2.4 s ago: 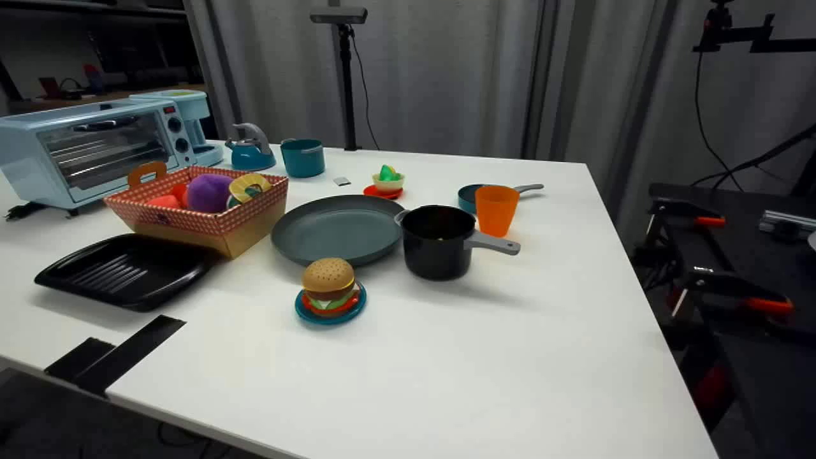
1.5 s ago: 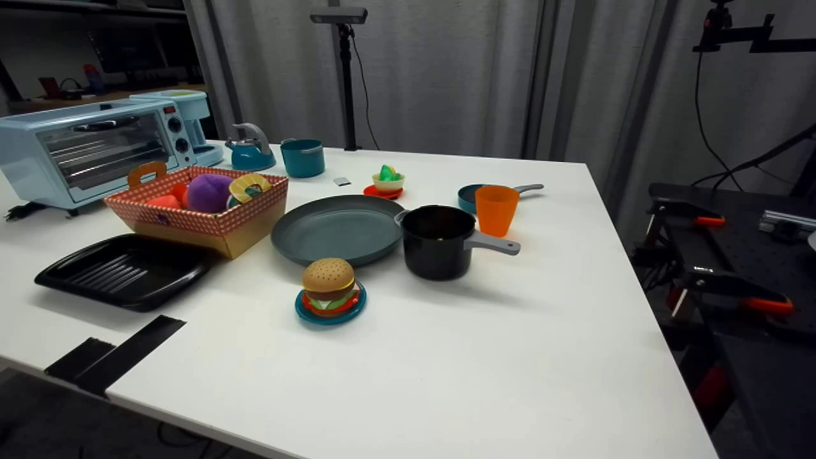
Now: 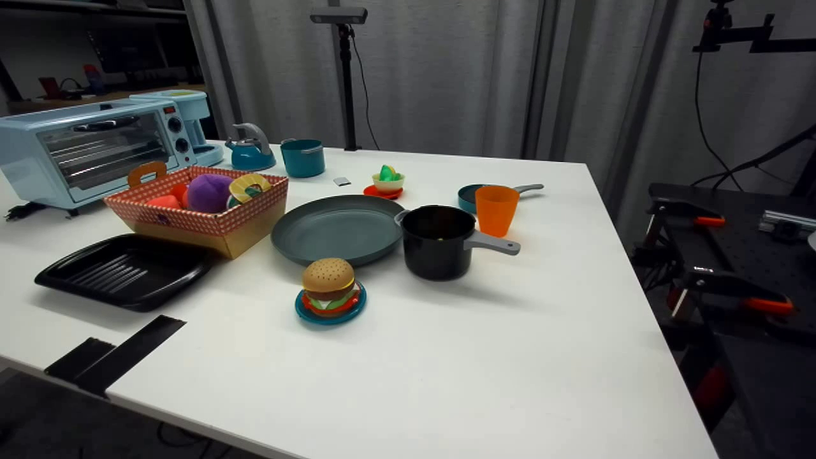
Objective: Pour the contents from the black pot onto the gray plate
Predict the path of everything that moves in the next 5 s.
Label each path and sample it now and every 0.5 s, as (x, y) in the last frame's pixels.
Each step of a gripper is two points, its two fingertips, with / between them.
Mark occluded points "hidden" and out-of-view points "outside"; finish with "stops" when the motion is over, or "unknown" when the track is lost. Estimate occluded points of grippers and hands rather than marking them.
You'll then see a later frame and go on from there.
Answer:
yellow toy fry: (440, 241) (440, 241) (440, 241) (440, 241) (440, 241) (440, 241) (440, 241) (440, 241) (440, 241) (426, 244) (417, 234)
gripper: outside (701, 32)/(709, 32) (644, 107)/(648, 122) (593, 161)/(595, 187) (543, 182)/(545, 214) (514, 198)/(507, 229) (505, 217)/(496, 249) (503, 222)/(492, 254) (501, 235)/(492, 264) (497, 254)/(493, 265) (495, 254)/(492, 264)

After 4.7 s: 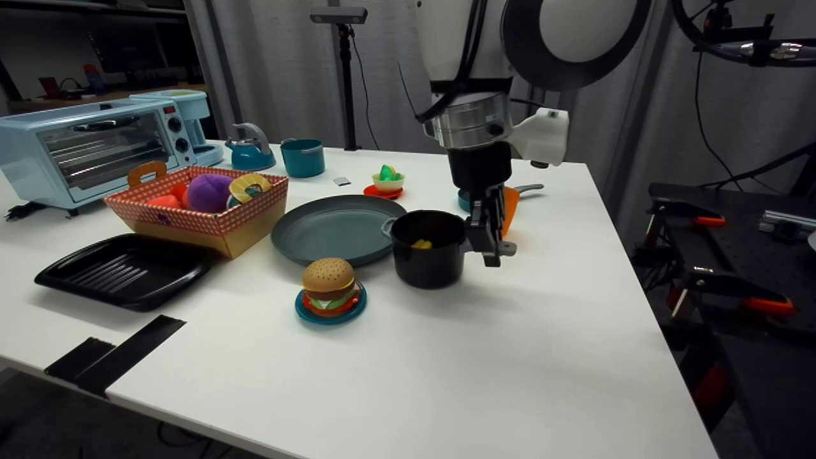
black pot with gray handle: (435, 247) (429, 232) (428, 214) (449, 185) (450, 172) (418, 155) (385, 163) (373, 135) (392, 116) (395, 119) (384, 119)
yellow toy fry: (420, 245) (416, 228) (413, 214) hidden hidden hidden hidden (365, 134) (383, 117) (386, 118) (371, 117)
yellow toy fry: (427, 246) hidden hidden hidden hidden hidden hidden (369, 136) (390, 118) (394, 119) (381, 119)
gripper: (496, 255)/(493, 265) (493, 251)/(490, 261) (488, 226)/(483, 234) (511, 202)/(505, 209) (512, 189)/(505, 196) (477, 172)/(471, 178) (439, 180)/(433, 187) (424, 145)/(418, 154) (442, 117)/(439, 128) (448, 111)/(447, 124) (434, 111)/(435, 125)

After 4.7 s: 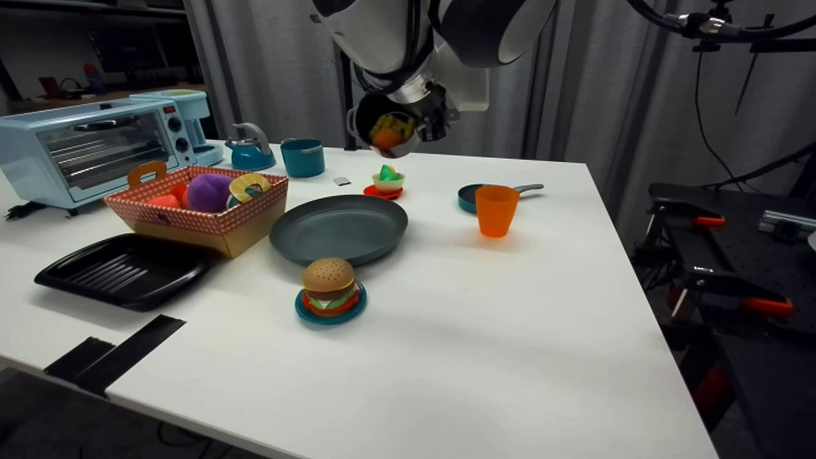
black pot with gray handle: (394, 122) (375, 116) (352, 94) (328, 70) (313, 55) (306, 47) (298, 39) (297, 36) (297, 33) (300, 33) (340, 63)
toy orange half: (386, 139) (368, 132) (345, 109) (321, 85) (318, 107) (334, 169) (350, 230) (357, 239) (363, 240) stops
yellow toy fry: (383, 121) (361, 114) (333, 93) (305, 71) (295, 99) (301, 170) (307, 240) (307, 251) stops
yellow toy fry: (391, 122) (371, 116) (342, 98) (313, 78) (307, 102) (319, 164) (332, 226) (334, 241) (333, 248) (333, 255) (333, 255)
yellow toy fry: (399, 125) (380, 119) (355, 98) (329, 76) (324, 98) (336, 157) (348, 216) (350, 232) (351, 241) (352, 249) (352, 249)
yellow toy fry: (407, 124) (389, 119) (364, 97) (338, 74) (318, 64) (304, 64) (289, 64) (309, 111) (334, 167) (357, 218) (357, 218)
yellow toy fry: (404, 131) (387, 127) (364, 107) (341, 86) (323, 76) (310, 74) (296, 73) (308, 122) (323, 180) (337, 233) (337, 233)
yellow toy fry: (409, 130) (393, 125) (369, 107) (345, 88) (328, 78) (316, 76) (305, 74) (313, 120) (325, 174) (335, 224) (335, 224)
gripper: (442, 113)/(443, 127) (423, 102)/(424, 116) (395, 81)/(398, 95) (370, 48)/(373, 63) (360, 33)/(362, 49) (341, 20)/(344, 37) (343, 16)/(345, 33) (347, 16)/(349, 33) (347, 18)/(346, 35) (348, 22)/(347, 39) (374, 46)/(371, 62)

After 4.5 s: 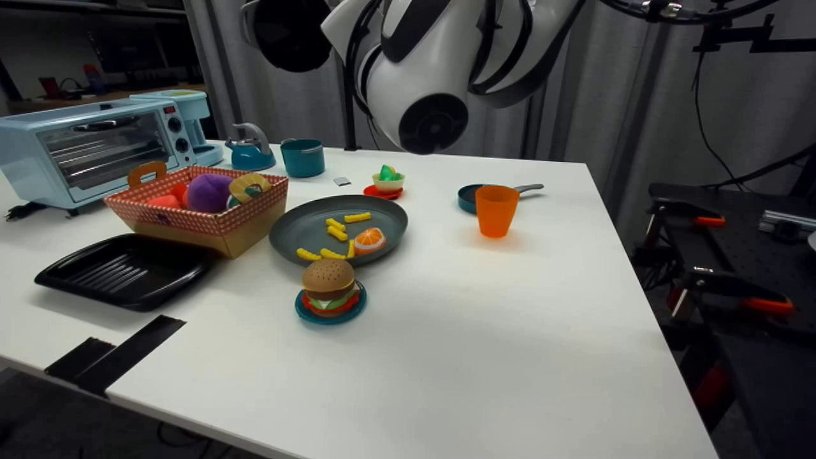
black pot with gray handle: (297, 31) (338, 61) (378, 91) (419, 121) (458, 152) (473, 197) (486, 225) (489, 242) (488, 262) stops
gripper: (348, 22)/(347, 38) (371, 44)/(369, 59) (402, 93)/(399, 107) (479, 134)/(474, 151) (530, 171)/(524, 188) (539, 225)/(535, 238) (554, 243)/(550, 255) (557, 251)/(555, 263) (554, 243)/(551, 277) (546, 231)/(542, 270) (552, 191)/(545, 227)

